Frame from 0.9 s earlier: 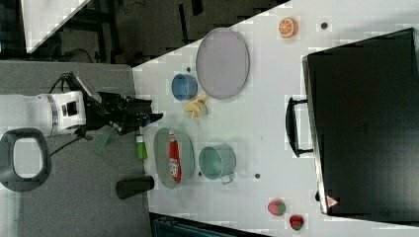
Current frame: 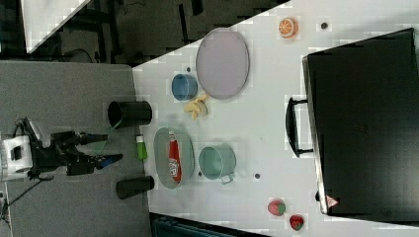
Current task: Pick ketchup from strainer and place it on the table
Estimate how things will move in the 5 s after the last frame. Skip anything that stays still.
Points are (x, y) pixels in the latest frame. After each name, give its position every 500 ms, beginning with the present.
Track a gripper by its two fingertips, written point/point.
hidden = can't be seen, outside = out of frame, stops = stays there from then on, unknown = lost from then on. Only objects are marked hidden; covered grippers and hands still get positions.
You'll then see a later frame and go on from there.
red ketchup bottle: (174, 158) (174, 158) (174, 158) (174, 158) (174, 158) (174, 158) (173, 158) (149, 161) (133, 153) (153, 125) (175, 99)
black robot gripper: (107, 137)/(122, 156) (105, 159)/(119, 167) (116, 172)/(128, 173) (145, 172)/(155, 173) (169, 171)/(179, 172) (172, 165)/(180, 166) (173, 164)/(180, 165) (149, 166)/(155, 167) (132, 159)/(139, 161) (150, 129)/(158, 136) (171, 101)/(179, 112)

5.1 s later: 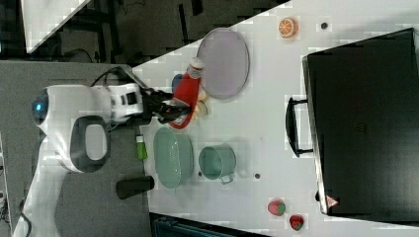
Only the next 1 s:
red ketchup bottle: (187, 96) (211, 111) (236, 127)
black robot gripper: (183, 99)/(191, 109) (208, 115)/(214, 124) (232, 131)/(238, 138)

